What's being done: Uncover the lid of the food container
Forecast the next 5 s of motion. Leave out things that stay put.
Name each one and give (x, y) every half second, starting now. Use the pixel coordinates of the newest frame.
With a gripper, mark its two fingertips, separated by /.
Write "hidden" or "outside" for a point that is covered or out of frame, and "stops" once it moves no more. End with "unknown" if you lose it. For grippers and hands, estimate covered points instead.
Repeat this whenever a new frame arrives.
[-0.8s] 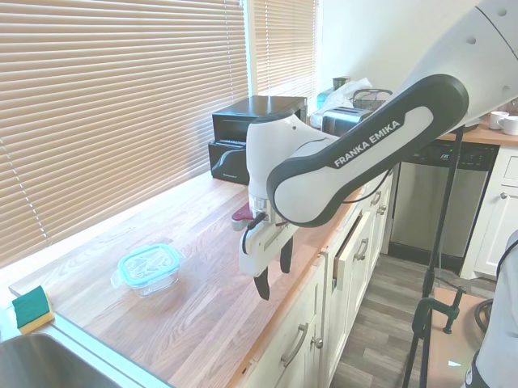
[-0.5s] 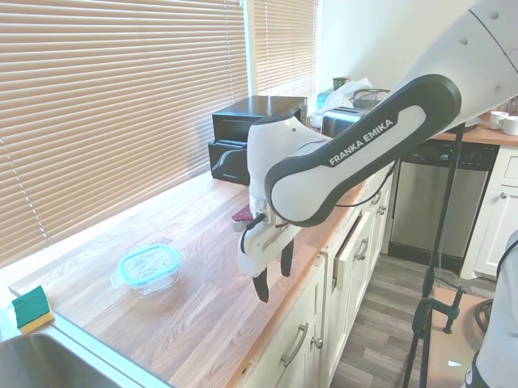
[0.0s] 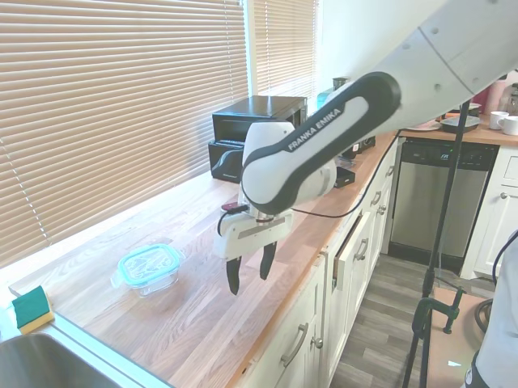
clear lid with teal rim: (149, 264) (149, 264) (149, 264) (149, 264) (149, 264) (149, 264) (150, 264) (136, 267) stops
clear glass food container: (150, 272) (150, 272) (150, 272) (150, 272) (150, 272) (150, 272) (150, 272) (137, 275) stops
gripper: (261, 278)/(234, 290) (223, 270)/(196, 268) (197, 263)/(172, 254) (186, 263)/(162, 251) (183, 265)/(159, 252) (181, 265)/(164, 256) (179, 262)/(168, 256) (174, 248)/(173, 248) (169, 245)/(169, 245) (180, 252)/(179, 252) (185, 258)/(176, 252)

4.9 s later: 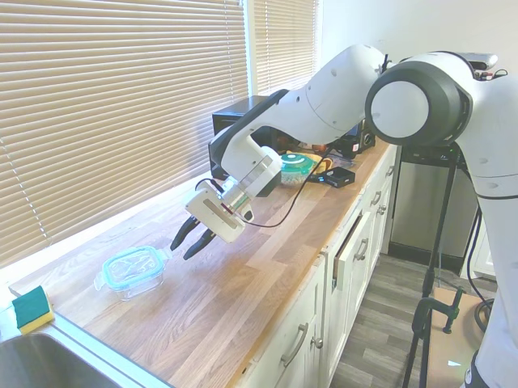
clear lid with teal rim: (133, 268) (133, 268) (133, 268) (133, 268) (132, 268) (130, 268) (127, 264) (115, 268) (105, 272) (131, 258) (169, 238)
gripper: (184, 256)/(176, 251) (179, 262)/(162, 251) (169, 264)/(147, 250) (166, 263)/(145, 249) (162, 260)/(150, 252) (159, 257)/(155, 255) (151, 242)/(151, 241) (125, 232)/(125, 232) (95, 236)/(95, 236) (125, 227)/(125, 227) (166, 204)/(166, 204)

